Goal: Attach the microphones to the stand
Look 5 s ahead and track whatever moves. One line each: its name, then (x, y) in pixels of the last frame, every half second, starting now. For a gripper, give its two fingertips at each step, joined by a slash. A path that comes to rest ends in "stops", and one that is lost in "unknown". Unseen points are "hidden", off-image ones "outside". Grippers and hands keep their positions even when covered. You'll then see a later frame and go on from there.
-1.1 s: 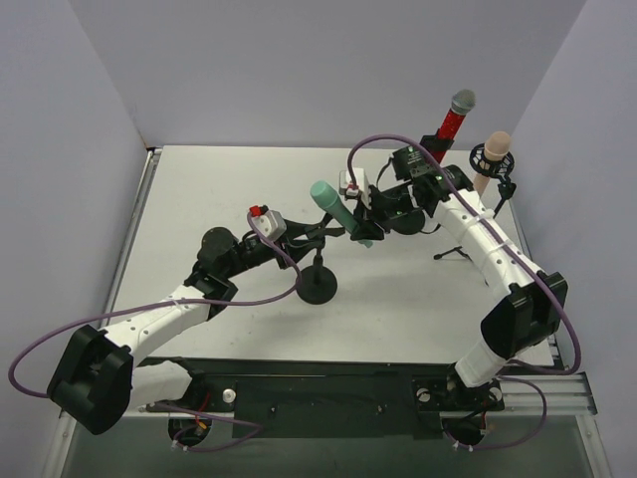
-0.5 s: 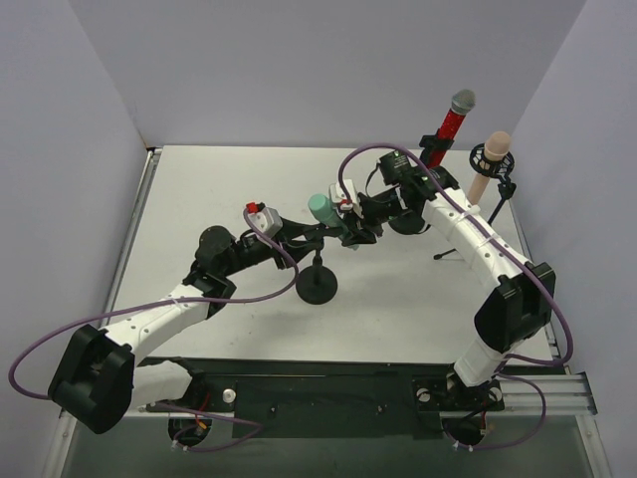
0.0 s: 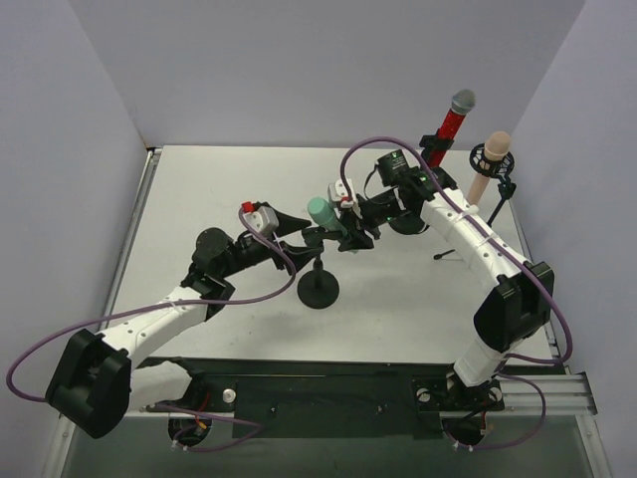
robot's left gripper: (311, 223)/(323, 247) (297, 232)/(312, 261) (287, 240)/(305, 266) (290, 235)/(308, 260) (297, 222)/(315, 248) (306, 224)/(319, 246) (307, 220)/(318, 240) (310, 227)/(313, 233) (306, 230)/(311, 239) (298, 230)/(311, 253) (289, 244)/(305, 269)
robot's right gripper: (338, 249)/(335, 235) (343, 258)/(338, 223) (351, 256)/(350, 218) (345, 253)/(347, 221) (337, 251)/(335, 232) (337, 249)/(335, 237) (337, 248)/(335, 238) (336, 253)/(334, 243) (331, 257)/(329, 247) (334, 263)/(330, 237) (351, 258)/(352, 224)

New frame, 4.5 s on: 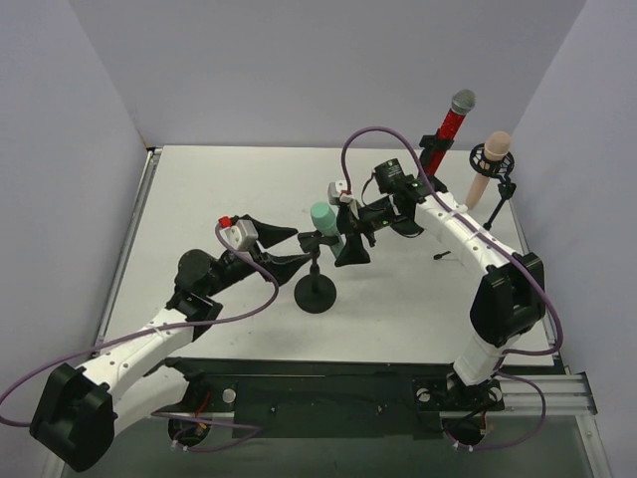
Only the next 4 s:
mint green microphone: (329, 233) (329, 233) (329, 233) (335, 225) (347, 204) (368, 168) (374, 168) stops
black round-base microphone stand: (316, 272) (316, 272) (316, 272) (320, 265) (331, 246) (353, 211) stops
robot's left gripper: (297, 230)/(311, 254) (290, 245)/(306, 270) (303, 251)/(317, 270) (319, 254)/(322, 258) (335, 230)/(335, 231) (360, 194)/(361, 196) (351, 194)/(363, 207) (299, 192)/(320, 207) (218, 226)/(245, 232)
robot's right gripper: (335, 263)/(331, 237) (352, 258)/(354, 224) (374, 280)/(377, 242) (375, 286)/(378, 249) (387, 285)/(392, 248) (408, 294)/(415, 255) (415, 295)/(425, 258) (426, 281)/(448, 250) (444, 239)/(484, 231)

